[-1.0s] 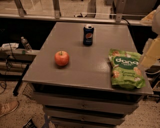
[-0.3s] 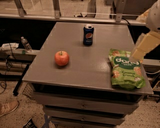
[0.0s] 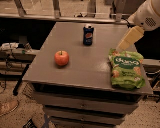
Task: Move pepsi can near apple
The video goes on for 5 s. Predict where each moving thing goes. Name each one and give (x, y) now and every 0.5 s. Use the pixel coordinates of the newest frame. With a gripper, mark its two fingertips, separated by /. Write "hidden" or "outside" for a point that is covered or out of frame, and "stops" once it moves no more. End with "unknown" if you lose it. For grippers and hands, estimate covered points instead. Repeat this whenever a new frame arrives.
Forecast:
blue pepsi can: (88, 35) (88, 35) (88, 35) (88, 35) (88, 35) (88, 35) (88, 35) (86, 35) (84, 33) (77, 35) (71, 40)
robot gripper: (119, 50)/(124, 39) (114, 49)/(119, 38) (103, 45)/(109, 35) (91, 41)/(96, 32) (85, 40)/(90, 31) (81, 38)/(87, 30) (80, 36)/(85, 28) (80, 34)/(84, 29) (79, 32)/(82, 27) (73, 34)/(75, 29) (66, 40)/(68, 34)

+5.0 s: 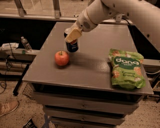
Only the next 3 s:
blue pepsi can: (71, 40) (70, 45) (69, 47) (69, 47) (69, 47) (70, 47) (71, 47)
robot gripper: (66, 40)/(68, 34) (65, 45)/(67, 39) (64, 47)/(66, 41) (64, 47)/(66, 41) (64, 48)/(66, 41) (64, 50)/(67, 40) (64, 53)/(69, 38)

